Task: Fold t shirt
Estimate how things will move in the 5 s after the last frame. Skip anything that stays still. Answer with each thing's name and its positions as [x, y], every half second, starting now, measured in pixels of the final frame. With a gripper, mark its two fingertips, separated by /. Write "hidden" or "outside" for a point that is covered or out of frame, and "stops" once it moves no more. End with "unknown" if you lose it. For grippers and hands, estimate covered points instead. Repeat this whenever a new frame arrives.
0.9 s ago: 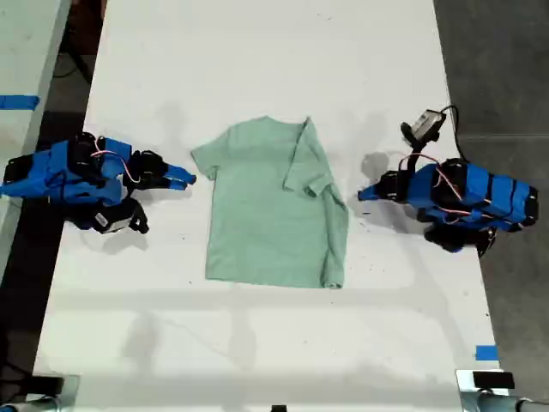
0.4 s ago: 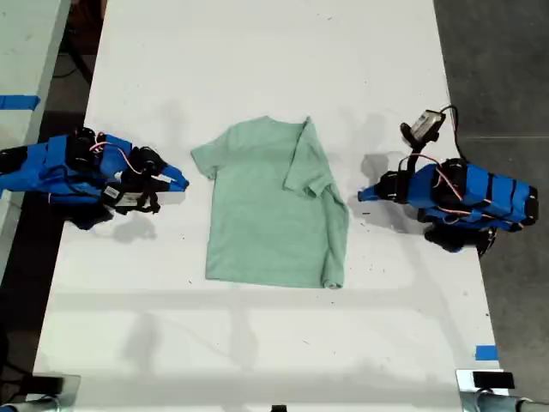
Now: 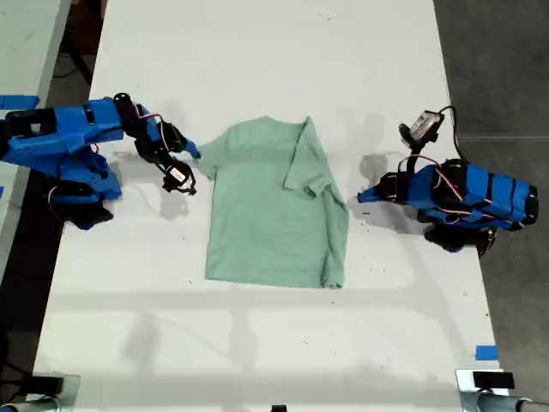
robot's left gripper: [183, 159]/[194, 154] [187, 147]/[198, 143] [199, 164]/[210, 161] [200, 162]/[201, 162] [219, 156]/[220, 156] [243, 150]/[244, 150] [261, 165]/[264, 166] [244, 150]/[254, 151] [197, 159]/[202, 158] [186, 166]/[188, 164] [185, 160]/[185, 159]

